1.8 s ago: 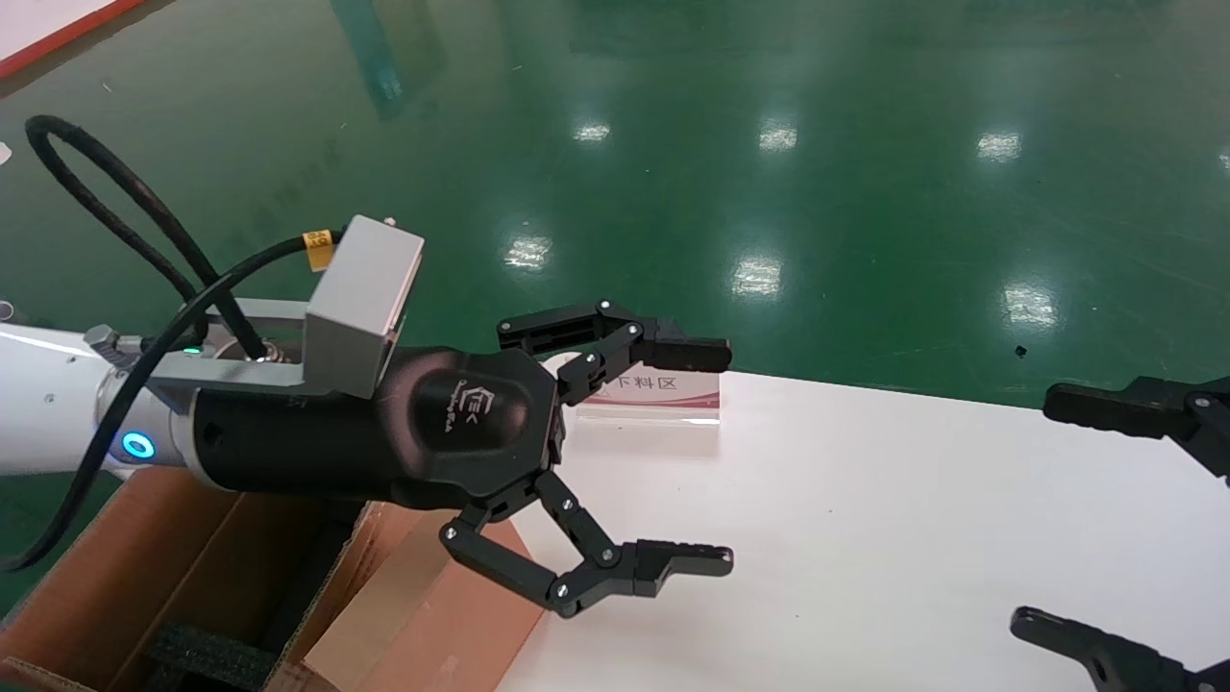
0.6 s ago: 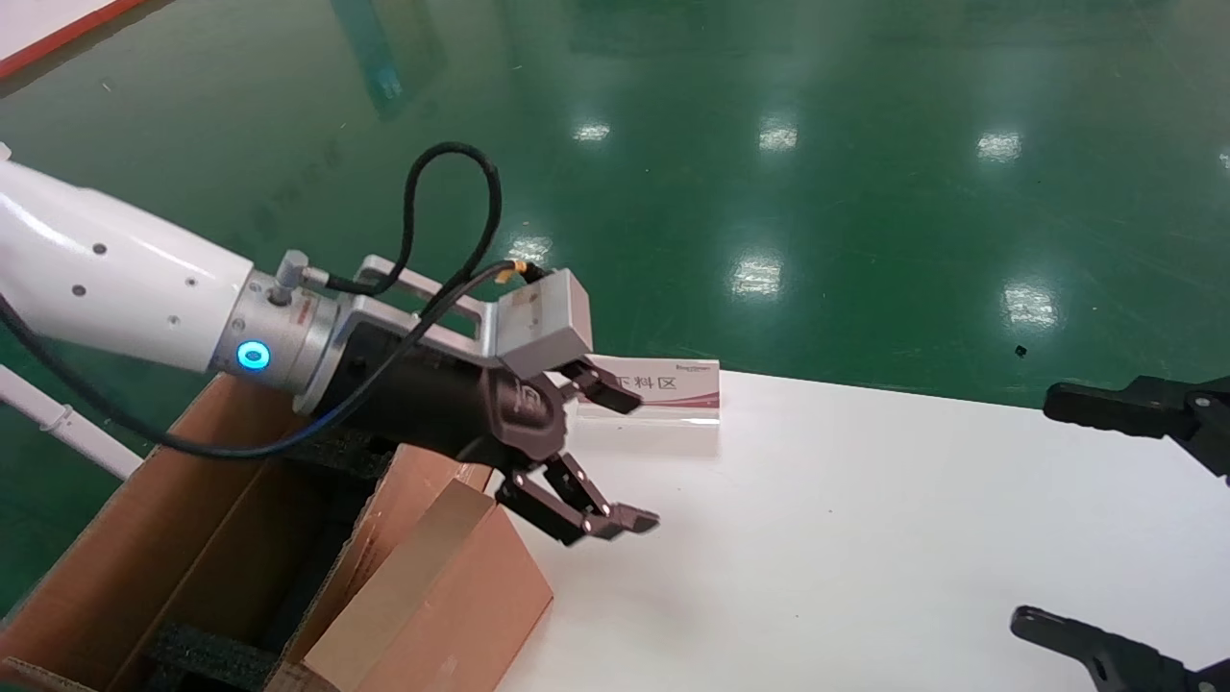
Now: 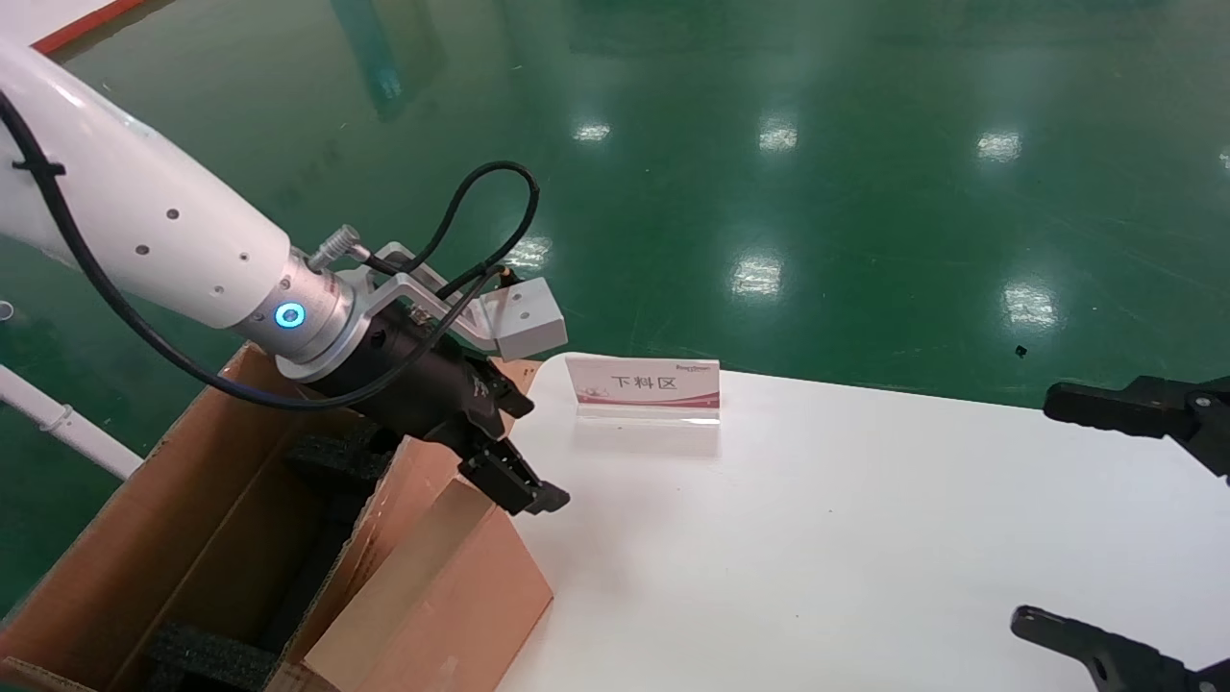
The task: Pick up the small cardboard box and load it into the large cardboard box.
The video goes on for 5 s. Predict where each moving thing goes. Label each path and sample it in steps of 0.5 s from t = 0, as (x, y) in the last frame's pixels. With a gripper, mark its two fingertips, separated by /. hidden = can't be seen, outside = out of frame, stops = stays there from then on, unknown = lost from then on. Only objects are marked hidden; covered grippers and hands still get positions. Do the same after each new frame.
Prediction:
small cardboard box: (432, 617) (432, 617) (432, 617) (432, 617) (432, 617) (432, 617) (430, 616) (428, 600) (446, 509) (365, 288) (218, 364)
robot's left gripper: (573, 514)/(555, 433) (530, 571)/(517, 485) (480, 575)/(468, 490) (456, 610)/(443, 523) (438, 638)/(426, 550) (430, 649)/(419, 560) (432, 644)/(422, 563) (436, 629)/(429, 577) (469, 499)/(461, 472) (371, 304)/(356, 281) (234, 371)/(219, 350)
robot's right gripper: (1176, 654)/(1193, 441) (1176, 654)/(1193, 441) (1176, 654)/(1193, 441) (1176, 654)/(1193, 441) (1176, 654)/(1193, 441) (1176, 653)/(1193, 441) (1166, 639)/(1183, 447) (1139, 593)/(1153, 469) (1126, 544)/(1131, 502) (1125, 528)/(1127, 517) (1125, 527)/(1127, 517)

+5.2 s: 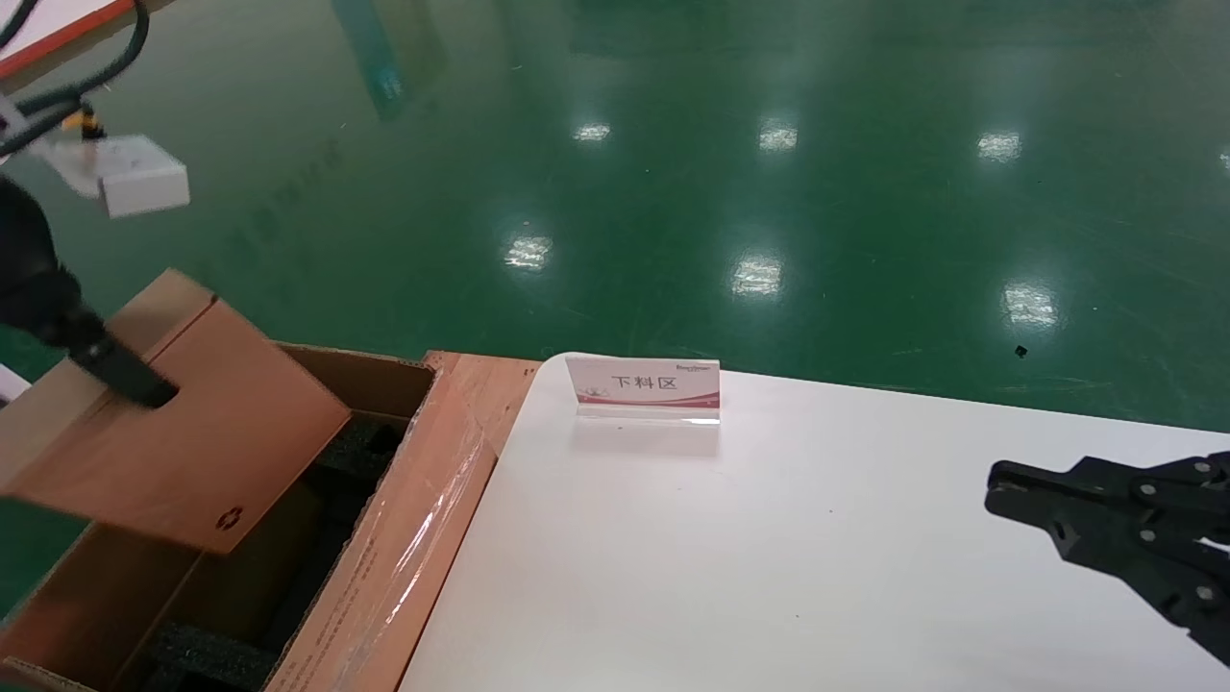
small cardboard box: (169, 417) (150, 517) (153, 525) (152, 518) (148, 507) (159, 512) (170, 516) (173, 520) (176, 529) (171, 543) (171, 549)
robot's left gripper: (201, 419)/(185, 399) (180, 498)/(163, 482) (190, 511)/(172, 497) (185, 502)/(166, 489) (187, 490)/(167, 477) (192, 486)/(172, 472) (203, 498)/(184, 485) (200, 506)/(183, 494) (192, 512)/(177, 503) (182, 530)/(167, 520) (180, 539)/(163, 529)
robot's right gripper: (1125, 528)/(1127, 516) (1126, 550)/(1133, 498) (1145, 606)/(1160, 462) (1170, 644)/(1187, 445) (1176, 653)/(1193, 441) stops

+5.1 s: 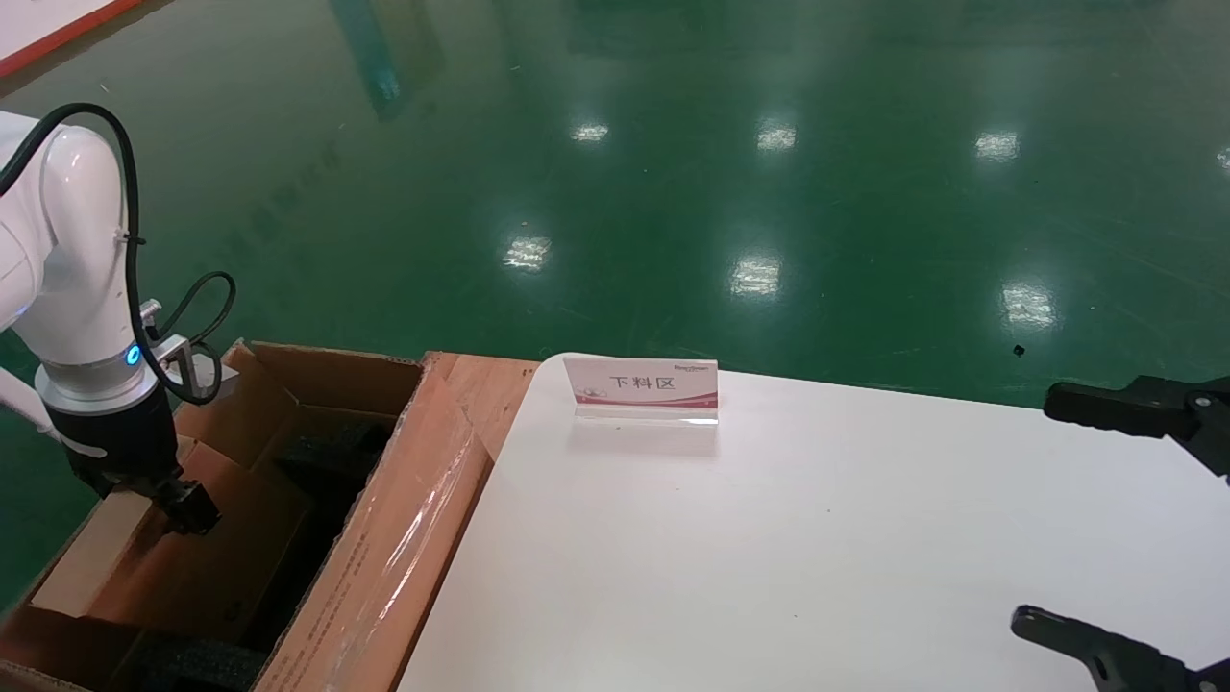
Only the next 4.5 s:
small cardboard box: (171, 550) (196, 544) (283, 567) stops
robot's left gripper: (181, 539)/(162, 528) (187, 543)/(152, 522) (232, 505)/(181, 468) (327, 425)/(282, 378) (423, 427)/(389, 373) (592, 510)/(572, 441) (726, 579)/(717, 480) (784, 600)/(785, 457) (742, 586)/(751, 404) (734, 584)/(743, 398)

